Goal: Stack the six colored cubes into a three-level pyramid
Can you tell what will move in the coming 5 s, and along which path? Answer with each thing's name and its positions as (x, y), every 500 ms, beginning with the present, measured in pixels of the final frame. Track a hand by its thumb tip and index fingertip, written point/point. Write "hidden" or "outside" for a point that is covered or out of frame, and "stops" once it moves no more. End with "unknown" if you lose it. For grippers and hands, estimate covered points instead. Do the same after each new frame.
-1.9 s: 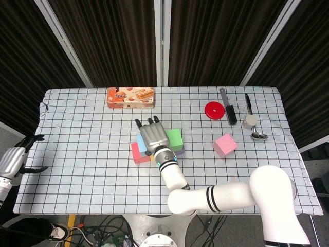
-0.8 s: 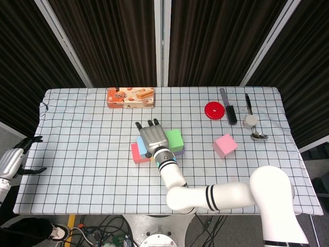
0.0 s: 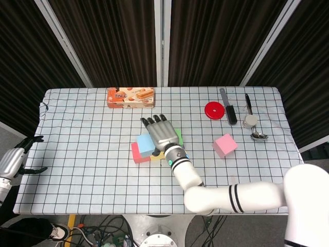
green cube: (172, 140) (172, 140) (172, 140) (170, 140) (167, 140) (164, 142) stops
left hand: (47, 168)/(44, 140) (52, 169)/(49, 142) (51, 169)/(49, 142) (52, 169)/(50, 142) (53, 169)/(51, 142) (53, 169)/(51, 142) (53, 169)/(50, 142) (52, 169)/(50, 142) (52, 169)/(49, 142) (55, 167)/(52, 141) (55, 165)/(51, 138)
right hand: (154, 154)/(142, 119) (181, 151)/(168, 116) (178, 151)/(164, 119) (175, 147)/(162, 117) (172, 147)/(158, 117) (170, 149)/(155, 119) (169, 148)/(155, 119) (169, 149)/(155, 120) (169, 150)/(156, 121) (181, 148)/(169, 117) (192, 140)/(184, 110)

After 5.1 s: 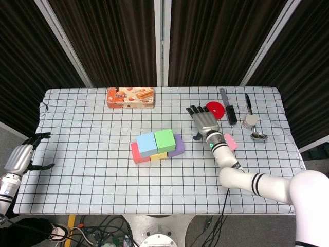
left hand: (54, 164)/(50, 137) (53, 164)/(49, 136) (54, 165)/(50, 137) (54, 166)/(51, 138) (54, 166)/(51, 138) (53, 166)/(50, 138) (54, 166)/(50, 139) (54, 166)/(51, 138) (59, 165)/(55, 138) (63, 164)/(61, 136) (65, 166)/(63, 138)
right hand: (194, 138)/(187, 109) (184, 142)/(176, 114) (182, 143)/(173, 115) (181, 142)/(173, 114) (181, 138)/(173, 111) (179, 138)/(170, 112) (177, 138)/(168, 111) (180, 133)/(172, 105) (220, 128)/(208, 96) (243, 150)/(226, 121) (239, 156)/(221, 130)

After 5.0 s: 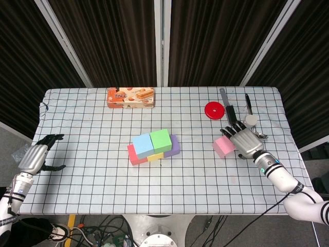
pink cube: (225, 146) (224, 146) (216, 138) (186, 125) (159, 134) (151, 137) (150, 136) (148, 137) stops
left hand: (65, 166)/(63, 138) (65, 168)/(62, 140) (64, 167)/(61, 139) (61, 164)/(58, 136) (59, 164)/(54, 136) (56, 164)/(51, 136) (54, 165)/(50, 137) (54, 165)/(51, 138) (54, 165)/(49, 137) (52, 164)/(47, 137) (52, 165)/(47, 137)
right hand: (239, 156)/(221, 130) (230, 157)/(212, 134) (223, 146)/(205, 119) (194, 133)/(173, 101) (167, 143)/(143, 112) (157, 144)/(134, 116) (154, 144)/(132, 115) (152, 145)/(131, 116) (151, 146)/(131, 117) stops

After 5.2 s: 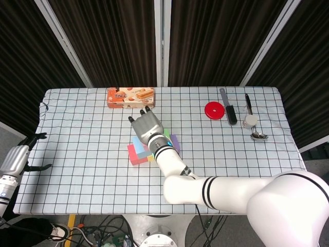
left hand: (51, 165)/(46, 137) (52, 165)/(46, 137) (53, 165)/(48, 138) (55, 166)/(51, 138) stops
right hand: (149, 146)/(130, 118) (150, 146)/(130, 117) (153, 146)/(132, 114) (156, 146)/(134, 114) (155, 145)/(134, 114) (153, 143)/(134, 111) stops

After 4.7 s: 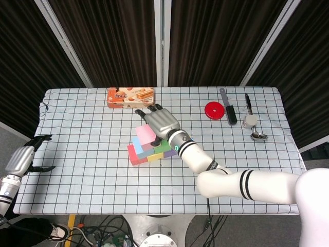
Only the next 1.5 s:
left hand: (55, 167)/(51, 139) (55, 167)/(51, 139) (56, 167)/(52, 139) (50, 162)/(44, 134)
right hand: (152, 144)/(136, 111) (153, 144)/(136, 112) (155, 147)/(137, 114) (204, 144)/(191, 107)

